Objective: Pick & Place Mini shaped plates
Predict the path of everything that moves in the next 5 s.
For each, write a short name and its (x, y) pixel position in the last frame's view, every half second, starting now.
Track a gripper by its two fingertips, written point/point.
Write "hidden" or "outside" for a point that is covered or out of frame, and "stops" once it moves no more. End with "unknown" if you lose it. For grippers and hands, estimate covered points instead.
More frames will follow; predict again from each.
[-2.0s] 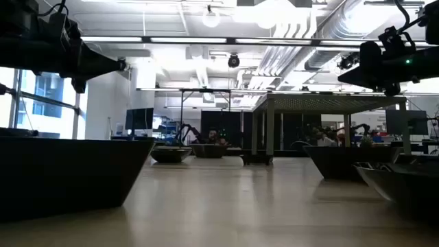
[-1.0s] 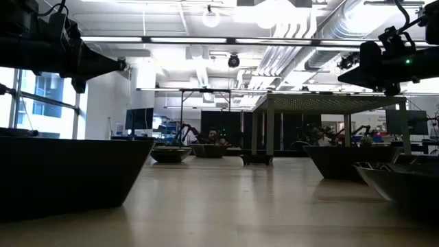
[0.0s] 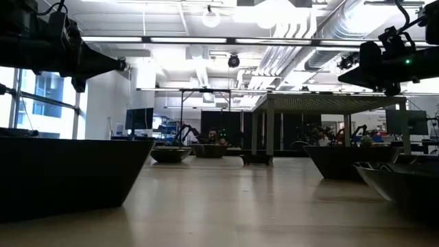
black rectangular dish: (352, 163) (352, 163) (352, 163) (352, 163) (352, 163) (352, 163) (352, 163) (349, 140) (331, 97) (310, 49) (322, 62)
robot's right gripper: (339, 80)/(339, 80) (339, 80)/(339, 80) (342, 57)/(342, 57) (340, 42)/(340, 42) (361, 86)/(361, 86) (383, 106)/(381, 114) (362, 155)/(361, 160) (350, 139)/(350, 140) (333, 65)/(333, 66) (316, 49)/(316, 49) (317, 84)/(317, 84)

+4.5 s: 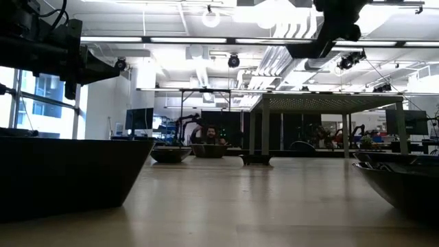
black rectangular dish: (310, 49) (322, 62) (335, 75) (347, 88) (354, 89) stops
robot's left gripper: (119, 76)/(119, 76) (119, 76)/(119, 76) (119, 76)/(119, 76) (119, 76)/(119, 76) (119, 76)/(119, 76) (119, 74)/(119, 74) (122, 87)/(122, 87) (124, 87)/(124, 87) (121, 100)/(122, 100) (77, 146)/(81, 137) (79, 156)/(85, 151)
robot's right gripper: (316, 49)/(316, 49) (317, 84)/(317, 84) (344, 84)/(344, 84) (350, 85)/(350, 85) (355, 85)/(355, 86) (356, 82)/(356, 83) (350, 46)/(350, 46) (334, 52)/(334, 52) (341, 66)/(341, 66) stops

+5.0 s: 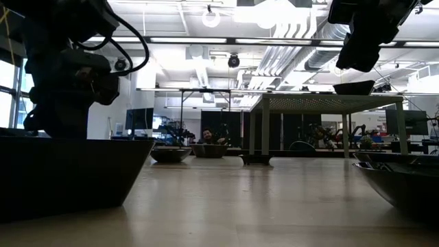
small black square dish: hidden hidden hidden (191, 60) (211, 46) (226, 37) (272, 59) (297, 86) (294, 93) stops
robot's left gripper: (79, 156)/(85, 151) (79, 169)/(84, 166) (119, 115)/(119, 114) (191, 59)/(191, 58) (210, 43)/(210, 43) (212, 39)/(213, 38) (199, 18)/(203, 11) (202, 33)/(202, 33) (201, 34)/(201, 34) (194, 39)/(194, 39) (188, 45)/(188, 45)
robot's right gripper: (339, 67)/(339, 67) (338, 66)/(338, 66) (327, 55)/(327, 55) (257, 38)/(258, 41) (228, 32)/(233, 40) (233, 40)/(233, 41) (282, 57)/(282, 57) (304, 86)/(304, 86) (302, 88)/(305, 90) (310, 50)/(311, 50) (361, 69)/(361, 69)

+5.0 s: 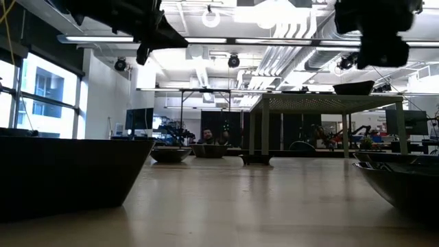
shallow glossy black dish: (416, 191) (416, 191) (416, 191) (413, 190) (388, 168) (314, 80) (278, 49) (293, 74) (304, 93) hidden hidden
robot's left gripper: (188, 45)/(188, 45) (186, 48)/(186, 48) (184, 53)/(184, 53) (184, 52)/(184, 52) (181, 45)/(181, 45) (159, 34)/(159, 33) (158, 33)/(158, 33) (158, 34)/(158, 34) (158, 36)/(158, 36) (156, 39)/(156, 39) (156, 40)/(156, 40)
robot's right gripper: (361, 69)/(361, 69) (390, 70)/(390, 83) (415, 141)/(411, 156) (406, 165)/(405, 169) (381, 157)/(381, 157) (311, 79)/(311, 79) (283, 41)/(283, 41) (317, 75)/(317, 75) (314, 93)/(314, 93) (323, 97)/(323, 97) (322, 95)/(327, 97)

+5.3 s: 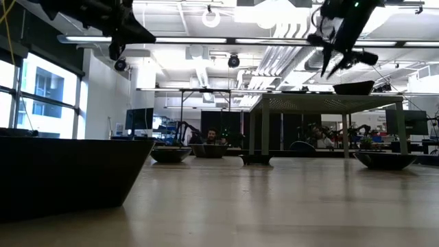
small rounded black bowl: (170, 155) (170, 155) (170, 155) (170, 155) (170, 155) (184, 120) (201, 75) (207, 56) (210, 48) (234, 48) (282, 62)
robot's left gripper: (155, 41)/(155, 41) (157, 73)/(157, 73) (164, 113)/(167, 111) (154, 136)/(163, 131) (152, 152)/(156, 151) (162, 138)/(162, 138) (183, 78)/(183, 78) (194, 54)/(194, 54) (195, 52)/(195, 52) (189, 49)/(193, 43) (192, 26)/(192, 26)
robot's right gripper: (321, 76)/(325, 78) (299, 43)/(299, 44) (302, 16)/(302, 17) (301, 19)/(301, 19) (300, 19)/(300, 19) (298, 15)/(299, 16) (267, 26)/(269, 29) (233, 30)/(237, 36) (227, 39)/(227, 39) (242, 39)/(242, 39) (293, 56)/(293, 56)

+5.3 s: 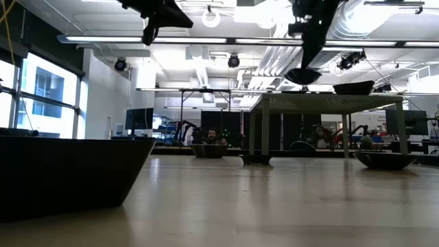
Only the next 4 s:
small rounded black bowl: (303, 76) (306, 90) (307, 94) hidden hidden hidden hidden hidden hidden
robot's left gripper: (192, 26)/(192, 26) (189, 32)/(189, 31) (189, 32)/(189, 32) (189, 32)/(189, 32) (191, 49)/(191, 49) (188, 52)/(188, 52) (187, 54)/(187, 54) (184, 62)/(184, 62) (182, 65)/(182, 65)
robot's right gripper: (302, 70)/(302, 70) (301, 83)/(301, 83) (305, 88)/(305, 88) (301, 72)/(302, 72) (279, 30)/(279, 30) (295, 24)/(295, 24) outside outside outside

